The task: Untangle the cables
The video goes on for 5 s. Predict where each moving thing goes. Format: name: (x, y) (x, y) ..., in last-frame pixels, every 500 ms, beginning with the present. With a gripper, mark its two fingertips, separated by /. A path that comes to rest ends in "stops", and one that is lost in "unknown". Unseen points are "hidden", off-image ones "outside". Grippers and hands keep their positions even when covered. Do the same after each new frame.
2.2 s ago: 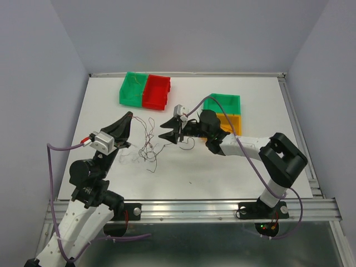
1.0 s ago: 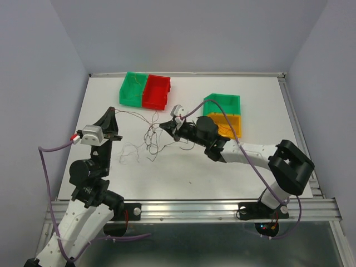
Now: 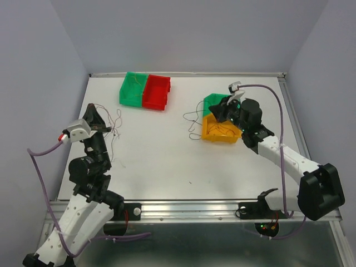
thin red cable: (109, 118) (126, 116) (125, 117) (125, 117) stops
thin black cable: (196, 118) (186, 128) (184, 129) (182, 129) (182, 129) (182, 129) (182, 129) (182, 129) (182, 131) (181, 132) (181, 138)
thin black cable: (113, 139) (138, 139) (137, 141) (136, 143) (134, 145) stops
thin white cable: (115, 145) (132, 146) (130, 146) (128, 146) (127, 146) stops
robot's left gripper: (92, 102)/(92, 102) (110, 102)/(110, 102) stops
robot's right gripper: (208, 107)/(208, 107) (191, 117)/(191, 117) (192, 125)/(193, 124) (184, 133)/(197, 123) (180, 137)/(189, 125) (177, 140)/(183, 124) (176, 133)/(180, 117) (177, 134)/(179, 120) (179, 141)/(179, 128) (176, 140)/(177, 130) (171, 139)/(171, 138)

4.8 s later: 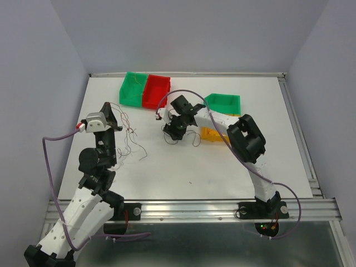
thin red cable: (123, 119) (123, 119) (123, 119) (125, 119) (126, 119) (125, 119) (125, 120) (126, 120) (136, 121) (145, 120) (150, 117)
thin black cable: (180, 133) (181, 145) (187, 103) (205, 75) (218, 88) (222, 95) (224, 100) stops
thin black cable: (132, 145) (132, 145) (132, 145) (133, 145) (133, 145) (133, 145) (133, 146) (133, 146) (140, 148) (147, 146) (152, 141)
thin white cable: (125, 147) (125, 147) (125, 147) (126, 147) (126, 147) (126, 147) (126, 147) (127, 147) (135, 149) (143, 148) (146, 145)
thin white cable: (118, 160) (118, 160) (118, 160) (118, 160) (118, 160) (118, 160) (118, 160) (118, 160) (120, 161) (123, 161) (126, 160)
robot's left gripper: (108, 101)/(108, 101) (108, 102)/(108, 102) (109, 101)/(109, 101) (111, 101)/(111, 101) (112, 101)/(112, 101) (110, 101)/(110, 101) (111, 102)/(111, 102) (112, 102)/(112, 102) (124, 103)/(124, 103) (135, 96)/(135, 96) (139, 94)/(139, 94)
robot's right gripper: (173, 140)/(175, 133) (174, 143)/(174, 143) (184, 98)/(184, 98) (205, 69)/(205, 69) (216, 80)/(216, 80) (221, 93)/(221, 93) (224, 97)/(224, 97) (221, 100)/(225, 100) (216, 92)/(232, 93) (171, 130)/(175, 118) (159, 135)/(161, 123)

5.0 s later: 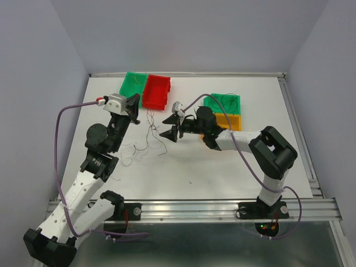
thin red cable: (150, 117) (149, 116) (137, 111) (113, 112) (99, 122) (107, 113) (95, 92) (151, 94) (197, 104) (218, 109) (220, 113)
thin black cable: (152, 141) (153, 139) (172, 126) (193, 120) (191, 142) (179, 155) (181, 170) stops
thin white cable: (146, 145) (149, 142) (165, 124) (180, 109) (179, 128) (182, 142) (193, 149) (194, 149) (196, 148) stops
thin white cable: (126, 160) (127, 159) (150, 148) (180, 136) (191, 143) (193, 151) (194, 165) (195, 170) (194, 174) (192, 179) (192, 179)
robot's left gripper: (139, 94)/(139, 94) (140, 97)/(140, 97) (118, 100)/(118, 100) (79, 104)/(79, 104) (51, 116)/(51, 116) (82, 98)/(82, 98) (54, 79)/(54, 79) (129, 60)/(129, 60) (189, 79)/(189, 79) (216, 85)/(216, 85) (218, 89)/(218, 89)
robot's right gripper: (159, 135)/(161, 123) (158, 122)/(158, 122) (182, 106)/(182, 106) (221, 98)/(221, 98) (208, 106)/(208, 106) (182, 130)/(182, 130) (198, 144)/(198, 144) (190, 153)/(190, 153) (197, 164)/(196, 145) (209, 154)/(218, 133) (234, 138)/(248, 124)

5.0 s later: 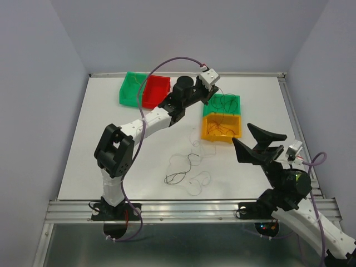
thin red cable: (220, 113) (222, 122) (223, 129) (224, 130) (224, 130) (223, 130) (223, 130) (223, 130) (223, 130) hidden hidden
thin black cable: (181, 172) (181, 172) (181, 172) (181, 172) (181, 172) (181, 172) (181, 172) (181, 172) (181, 171) (172, 160) (166, 151)
thin white cable: (199, 147) (199, 147) (199, 147) (199, 147) (199, 147) (199, 147) (199, 147) (199, 147) (196, 147) (178, 123) (164, 102)
robot's left gripper: (218, 89)/(218, 89) (219, 104)/(219, 104) (224, 120)/(224, 120) (214, 112)/(221, 121) (210, 114)/(215, 132) (203, 143)/(206, 160) (205, 147)/(208, 158) (204, 156)/(204, 156) (207, 146)/(207, 146) (179, 104)/(179, 104) (166, 76)/(166, 76)
robot's right gripper: (233, 136)/(247, 123) (228, 132)/(242, 122) (242, 113)/(253, 115) (251, 112)/(260, 115) (244, 114)/(255, 117) (242, 115)/(254, 118) (237, 116)/(250, 119) (242, 115)/(254, 118) (242, 115)/(254, 117) (204, 123)/(215, 118) (173, 133)/(178, 125)

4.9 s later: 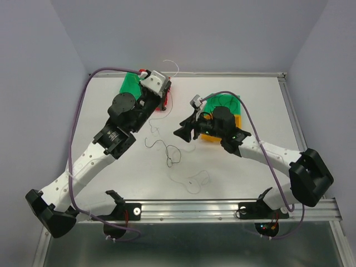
thin white cable: (165, 104) (160, 92) (156, 81) (156, 80) (156, 87) (155, 90) (154, 92) stops
robot's left gripper: (170, 81)/(170, 81) (154, 56)/(154, 56) (144, 36)/(144, 36) (150, 51)/(150, 51) (153, 78)/(153, 78) (155, 81)/(155, 81) (148, 71)/(148, 71) (146, 76)/(154, 78) (156, 96)/(168, 110) (156, 134)/(158, 152) (163, 136)/(160, 153)
robot's right gripper: (173, 133)/(178, 125) (184, 119)/(191, 113) (205, 118)/(213, 112) (228, 119)/(237, 114) (228, 120)/(237, 116) (225, 120)/(234, 116) (225, 120)/(234, 116) (221, 121)/(231, 116) (202, 127)/(213, 121) stops

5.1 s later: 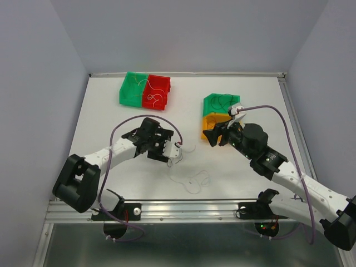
thin black cable: (166, 151) (168, 151) (171, 150) (172, 133) (177, 114) (186, 98) (183, 99) (171, 90) (156, 81) (150, 83) (164, 96)
thin white cable: (189, 175) (189, 175) (189, 175) (185, 163) (184, 141) (188, 117) (189, 122) (188, 126) (200, 135) (208, 147) (177, 151)
robot's left gripper: (165, 136)/(162, 153) (171, 144)/(167, 154) (170, 150)/(170, 150) (162, 134)/(162, 134) (177, 99)/(177, 99) (186, 89)/(186, 89) (191, 91)/(191, 91) (188, 85)/(188, 85) (135, 60)/(135, 60) (143, 67)/(143, 67) (150, 73)/(150, 73)
robot's right gripper: (203, 130)/(214, 124) (203, 130)/(214, 124) (205, 129)/(216, 122) (207, 127)/(219, 120) (215, 120)/(229, 116) (189, 134)/(200, 125) (182, 118)/(193, 110) (182, 110)/(182, 110) (199, 129)/(199, 129) (190, 135)/(190, 135) (173, 139)/(180, 125)

